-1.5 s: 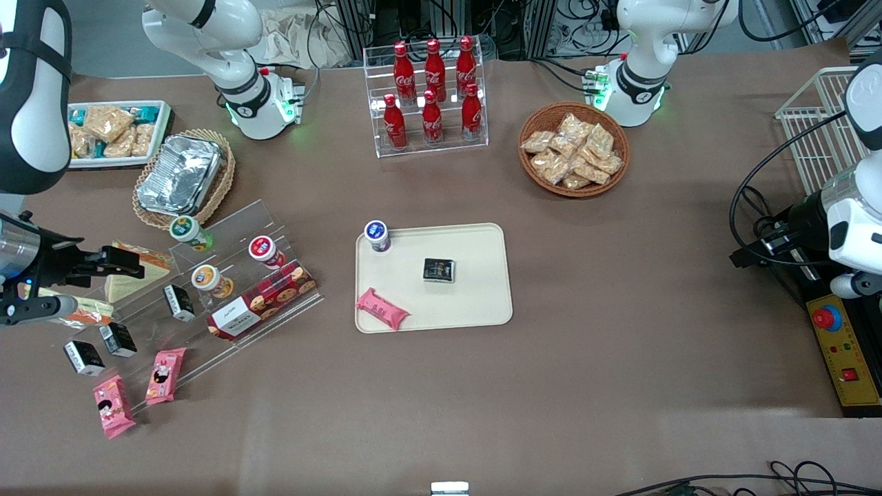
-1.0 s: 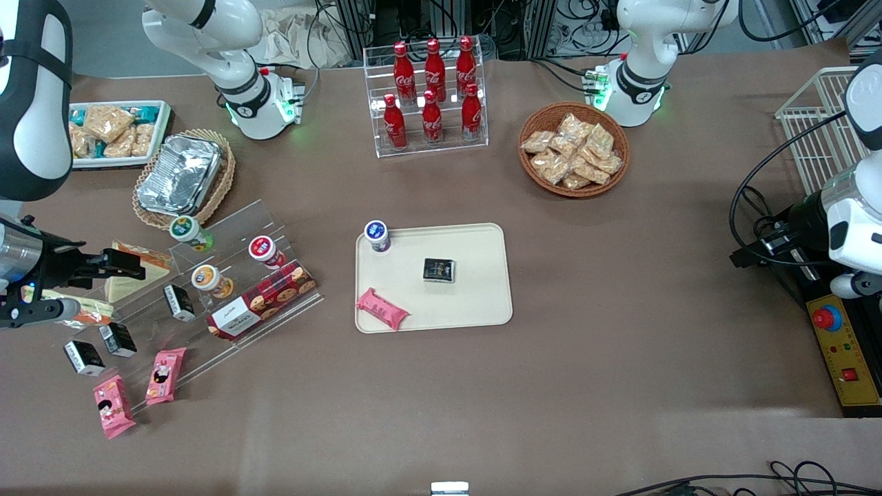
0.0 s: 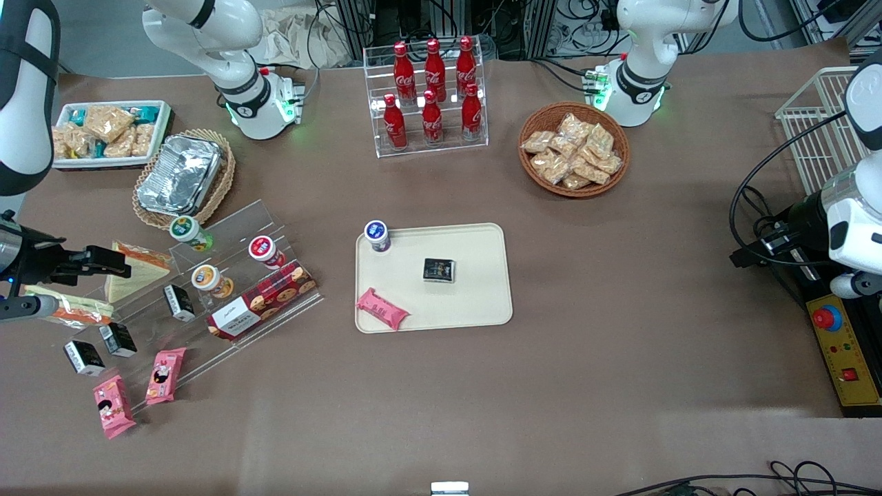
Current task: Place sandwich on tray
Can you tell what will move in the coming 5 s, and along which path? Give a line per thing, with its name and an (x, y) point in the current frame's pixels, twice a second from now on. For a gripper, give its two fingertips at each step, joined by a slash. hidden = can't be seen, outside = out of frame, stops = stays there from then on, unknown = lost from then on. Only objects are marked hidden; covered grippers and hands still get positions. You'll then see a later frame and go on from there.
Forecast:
gripper: (80, 280)/(128, 273) (54, 276)/(105, 272) (13, 269)/(65, 265) (8, 258)/(52, 273) (17, 257)/(37, 293) (32, 270)/(34, 312) (34, 279)/(27, 321) (41, 279)/(32, 321) (47, 282)/(37, 323) (49, 291)/(42, 316) (39, 301)/(35, 313)

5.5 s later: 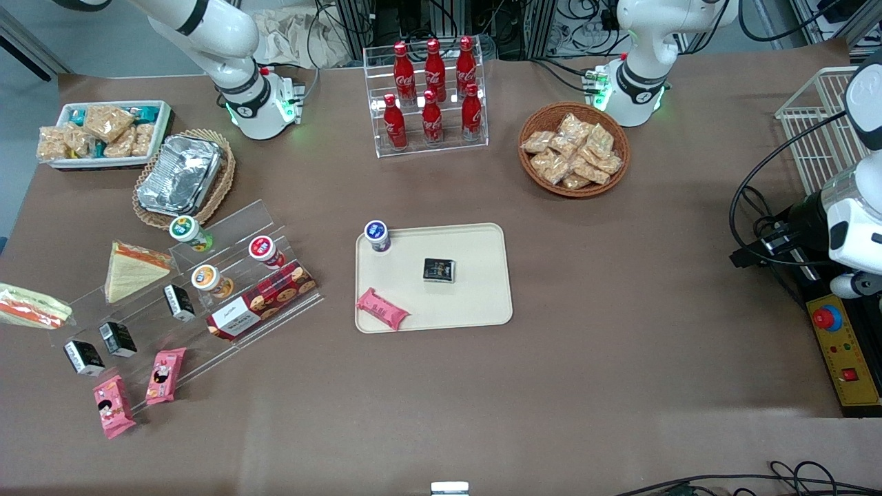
wrapped triangular sandwich: (28, 306) (61, 286) (95, 267) (146, 255) (222, 254) (299, 275) (379, 287) (414, 296) (435, 304) (450, 298) (445, 298)
gripper: outside (12, 276)/(8, 290) (55, 254)/(63, 260) (112, 256)/(120, 258) (207, 253)/(216, 252) (282, 277)/(290, 273) (365, 275)/(371, 269) (413, 287)/(417, 281) (428, 310)/(431, 304) (451, 300)/(453, 294) (449, 303)/(454, 290)

